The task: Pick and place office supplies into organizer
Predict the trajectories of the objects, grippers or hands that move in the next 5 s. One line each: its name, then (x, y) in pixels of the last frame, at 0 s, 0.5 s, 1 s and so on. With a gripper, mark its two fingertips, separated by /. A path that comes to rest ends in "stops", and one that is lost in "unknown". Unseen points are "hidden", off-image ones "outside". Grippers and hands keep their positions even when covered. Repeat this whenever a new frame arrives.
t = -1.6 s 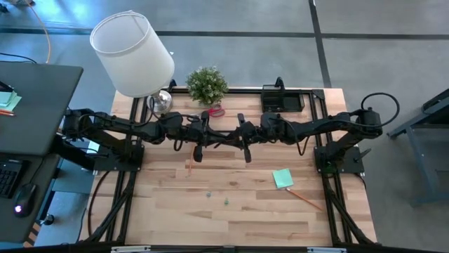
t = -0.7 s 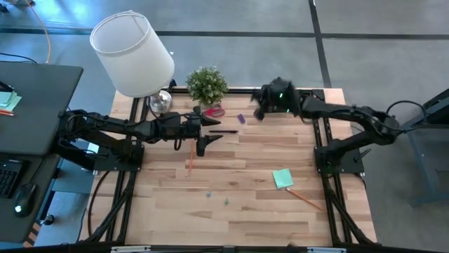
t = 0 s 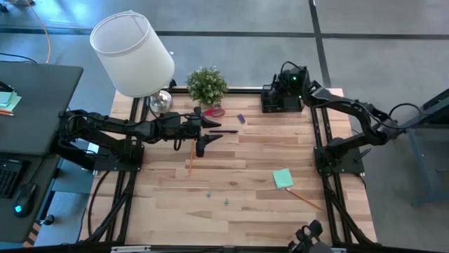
black pen: (223, 131) (223, 131) (223, 131) (223, 131) (223, 131) (223, 131) (223, 131) (224, 134) (221, 141) stops
robot's left gripper: (222, 126)/(223, 135) (222, 126)/(223, 135) (219, 127)/(221, 135) (215, 126)/(216, 134) (223, 128)/(223, 132) (228, 127)/(228, 132) (227, 128)/(227, 130) (227, 129)/(227, 130) (223, 133)/(223, 133) (224, 142)/(224, 143) (222, 139)/(222, 145)
robot's right gripper: (271, 85)/(272, 85) (269, 89)/(272, 86) (260, 96)/(264, 91) (248, 115)/(250, 111) (255, 106)/(256, 100) (260, 111)/(262, 106) stops

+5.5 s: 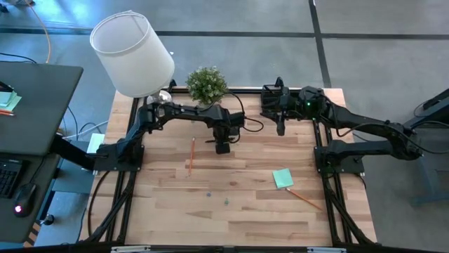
black pen: (220, 141) (231, 132) (243, 123) (244, 121) (244, 124) stops
robot's left gripper: (221, 137)/(221, 138) (235, 123)/(235, 124) (245, 118)/(245, 118) (244, 120)/(244, 120) (246, 122)/(246, 123) (246, 126)/(246, 126) stops
robot's right gripper: (261, 114)/(262, 108) (269, 106)/(271, 101) (270, 114)/(271, 108) (255, 122)/(255, 116) (242, 127)/(241, 121) (243, 130)/(241, 124) (251, 137)/(247, 132) (246, 140)/(243, 134) (247, 136)/(245, 131) (251, 130)/(249, 124) (246, 133)/(244, 127)

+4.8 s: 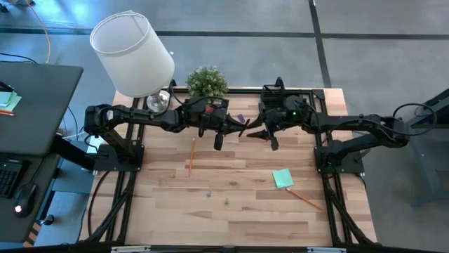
black pen: (244, 128) (244, 127) (244, 126) (245, 125) (245, 125) (245, 118) (260, 93) (270, 81) (267, 90) (268, 94) (268, 94)
robot's left gripper: (245, 128)/(245, 129) (245, 128)/(245, 128) (246, 127)/(246, 127) (246, 126)/(246, 126) (246, 126)/(246, 126) (245, 120)/(245, 127) (229, 110)/(233, 120) (234, 119)/(236, 126) (234, 119)/(236, 127) (229, 120)/(231, 127) (211, 129)/(215, 134)
robot's right gripper: (247, 135)/(245, 129) (245, 132)/(244, 126) (245, 131)/(244, 125) (244, 131)/(242, 125) (242, 127)/(242, 127) (243, 121)/(243, 120) (258, 91)/(258, 91) (269, 84)/(269, 83) (265, 88)/(268, 85) (258, 93)/(262, 89) (250, 107)/(252, 102)

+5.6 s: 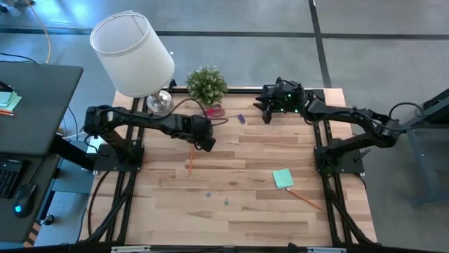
orange pencil: (192, 157) (190, 155) (193, 150) (213, 131) (233, 113) (249, 115) (253, 118) (256, 120) (253, 142) (264, 160) (270, 161)
robot's left gripper: (197, 137)/(203, 140) (191, 146)/(197, 149) (193, 147)/(193, 147) (212, 136)/(212, 136) (238, 108)/(238, 108) (253, 110)/(253, 110) (257, 109)/(257, 109) (260, 113)/(260, 113) (260, 114)/(260, 114) (248, 134)/(248, 134) (246, 145)/(245, 149)
robot's right gripper: (253, 104)/(255, 100) (256, 102)/(258, 97) (257, 100)/(259, 95) (258, 100)/(260, 96) (264, 105)/(264, 100) (259, 113)/(258, 107) (258, 116)/(256, 110) (253, 116)/(252, 111) (253, 113)/(253, 112) (260, 111)/(260, 110) (277, 132)/(278, 131)

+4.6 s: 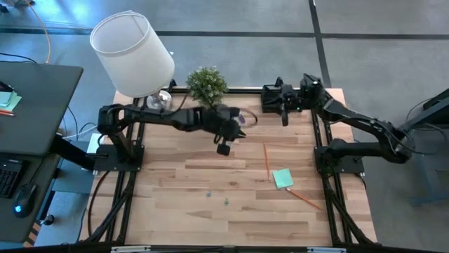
orange pencil: (267, 162) (270, 161) (270, 161) (272, 159) (281, 160) (280, 159) (278, 158) (278, 157) (275, 151) (266, 134) (272, 86)
robot's left gripper: (246, 137)/(245, 138) (246, 147)/(244, 151) (230, 139)/(228, 142) (224, 141)/(224, 141) stops
robot's right gripper: (263, 107)/(263, 105) (276, 139)/(277, 138) (269, 159)/(270, 157) (264, 163)/(268, 159) (285, 165)/(286, 161) (281, 166)/(280, 163) (277, 162)/(276, 159) (276, 161)/(275, 158) (273, 159)/(273, 158) (263, 126)/(263, 126) (270, 82)/(270, 82)

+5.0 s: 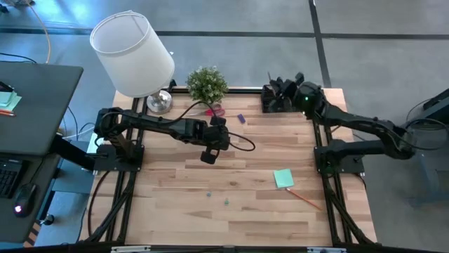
robot's left gripper: (223, 141)/(223, 142) (225, 142)/(225, 142) (225, 144)/(225, 144) (225, 144)/(225, 144) (226, 145)/(226, 145) (235, 133)/(235, 133) (241, 140)/(241, 140) (245, 144)/(245, 144) (245, 144)/(245, 144) (247, 142)/(247, 143) (244, 146)/(244, 146)
robot's right gripper: (270, 82)/(270, 82) (270, 73)/(270, 73) (266, 81)/(268, 81) (267, 83)/(271, 79) (268, 117)/(271, 113) (275, 149)/(277, 145) (280, 174)/(282, 170) (291, 192)/(294, 188) (297, 196)/(299, 192) (295, 194)/(296, 190) (293, 193)/(294, 192)

